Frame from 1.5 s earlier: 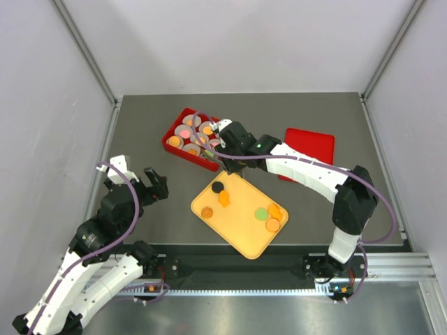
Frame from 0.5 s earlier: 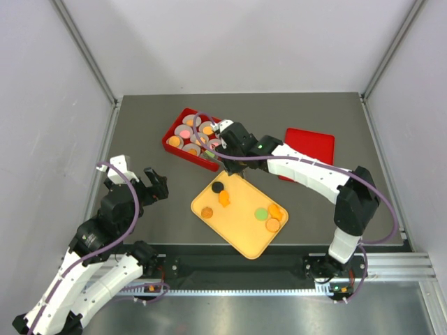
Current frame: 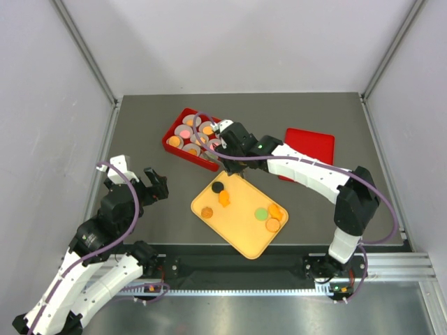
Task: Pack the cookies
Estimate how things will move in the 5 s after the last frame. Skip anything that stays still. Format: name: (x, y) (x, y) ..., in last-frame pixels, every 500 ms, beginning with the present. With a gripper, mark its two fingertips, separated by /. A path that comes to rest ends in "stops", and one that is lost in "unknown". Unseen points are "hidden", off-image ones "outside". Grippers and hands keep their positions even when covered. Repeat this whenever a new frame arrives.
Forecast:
metal tongs: (225, 163) (240, 155) (255, 146) (273, 137) (271, 136) (266, 138) stops
robot's left gripper: (139, 183)/(164, 177) (139, 183)/(164, 177) (139, 183)/(164, 177) (140, 183)/(166, 177) (140, 183)/(166, 178) (140, 184)/(166, 178) (140, 184)/(165, 178) (140, 184)/(165, 178) (141, 184)/(166, 178) (146, 184)/(171, 180) (161, 181)/(186, 178)
robot's right gripper: (227, 169)/(235, 164) (227, 166)/(235, 161) (235, 158)/(244, 153) (276, 147)/(286, 145) (270, 140)/(278, 140) (263, 145)/(275, 146) (261, 145)/(277, 146) (276, 130)/(292, 131) (319, 156)/(332, 160) (332, 164)/(341, 169) (333, 164)/(334, 165)

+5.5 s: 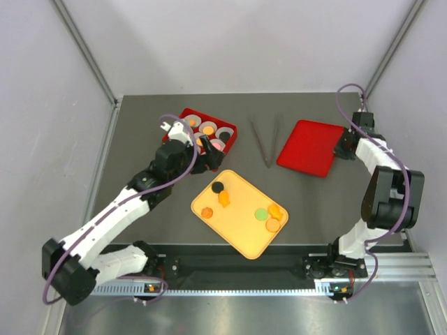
red square lid: (310, 148) (310, 144) (305, 140) (285, 144) (271, 144) (260, 145) (251, 148) (249, 151) (248, 153) (255, 150) (263, 129)
robot's left gripper: (203, 159)/(223, 154) (229, 145)/(248, 142) (244, 145)/(262, 144) (260, 136)/(275, 135) (265, 136)/(267, 136) (241, 130)/(243, 129) (237, 143)/(238, 141) (235, 144)/(237, 142) (234, 143)/(236, 142) (211, 134)/(224, 121) (163, 110)/(175, 99)
robot's right gripper: (336, 155)/(336, 155) (337, 150)/(337, 150) (334, 146)/(334, 146) (315, 148)/(315, 148) (301, 153)/(308, 155) (264, 165)/(283, 155) (249, 185)/(264, 169) (249, 175)/(257, 166) (246, 165)/(247, 164) (255, 162)/(257, 161) (271, 135)/(273, 134)

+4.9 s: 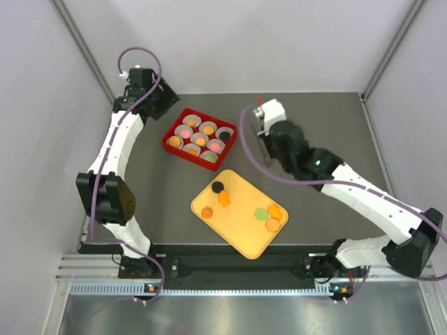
green round cookie: (210, 159) (210, 159) (210, 159) (225, 163) (239, 164) (244, 165) (244, 165) (244, 165) (244, 165) hidden hidden
red square lid: (263, 129) (257, 126) (253, 115) (247, 118) (242, 122) (240, 126) (235, 130) (227, 133) (222, 136) (223, 139) (225, 141)
red cookie box: (200, 139) (200, 139) (200, 139) (211, 144) (220, 146) (225, 149) stops
robot's left gripper: (166, 111)/(178, 99) (150, 126)/(155, 120) (166, 134)/(170, 129) (176, 143)/(179, 139) (186, 152)/(188, 148) (188, 155)/(190, 151) (167, 150)/(176, 137) (175, 142)/(187, 126) (183, 147)/(195, 133) (188, 149)/(201, 137) (190, 149)/(203, 137)
robot's right gripper: (270, 138)/(272, 137) (261, 124)/(263, 123) (260, 114)/(261, 114) (259, 116)/(259, 116) (255, 120)/(255, 120) (254, 123)/(254, 124) (249, 127)/(249, 128) (239, 129)/(239, 130) (236, 133)/(236, 134) (236, 135)/(236, 136) (239, 137)/(239, 138)

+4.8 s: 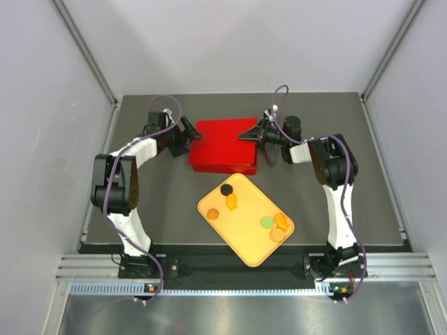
robot's right gripper: (238, 137)/(238, 138) (242, 136)/(242, 137) (244, 136)/(244, 137) (243, 136)/(243, 137) (238, 136)/(238, 137) (238, 138)/(238, 139) (238, 138)/(238, 139) (241, 137)/(240, 139) (250, 139)/(250, 141) (260, 141)/(259, 144) (262, 141)/(263, 147)

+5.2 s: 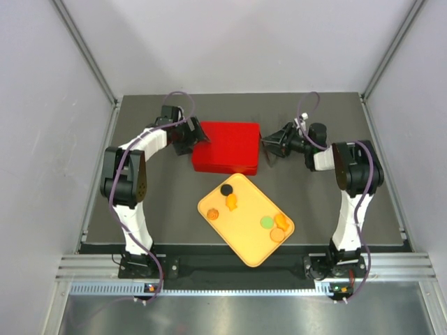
red square lid: (226, 144) (225, 144) (223, 143) (220, 142) (214, 143) stops
red cookie box: (226, 149) (225, 148) (223, 148) (220, 147) (214, 148) stops
robot's left gripper: (193, 151)/(209, 141) (194, 150)/(211, 140) (194, 148)/(211, 140) (188, 146)/(206, 137) (183, 145)/(201, 136) (182, 145)/(201, 138) (182, 146)/(201, 139) (184, 148)/(201, 140) (183, 153)/(200, 142) stops
robot's right gripper: (261, 140)/(264, 147) (251, 148)/(256, 152) (251, 148)/(255, 151) (243, 150)/(247, 152) (236, 151)/(248, 155) (240, 130)/(252, 136) (242, 135)/(248, 138) (242, 135)/(247, 138) (241, 138)/(253, 142) (243, 164)/(254, 168) (239, 166)/(245, 168)

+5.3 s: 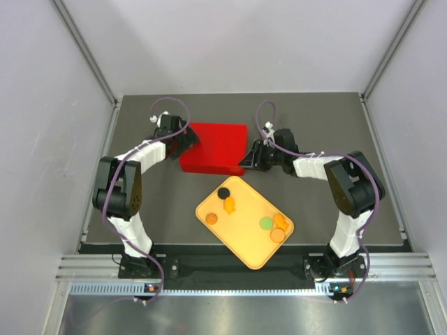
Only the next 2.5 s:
robot's left gripper: (183, 153)/(199, 142) (185, 157)/(201, 145) (190, 164)/(205, 150) (170, 151)/(186, 137) (166, 147)/(184, 136) (165, 158)/(185, 151)
robot's right gripper: (239, 165)/(244, 167) (240, 156)/(248, 159) (238, 143)/(251, 146) (239, 136)/(253, 139) (256, 128)/(276, 129) (283, 145)/(306, 147)

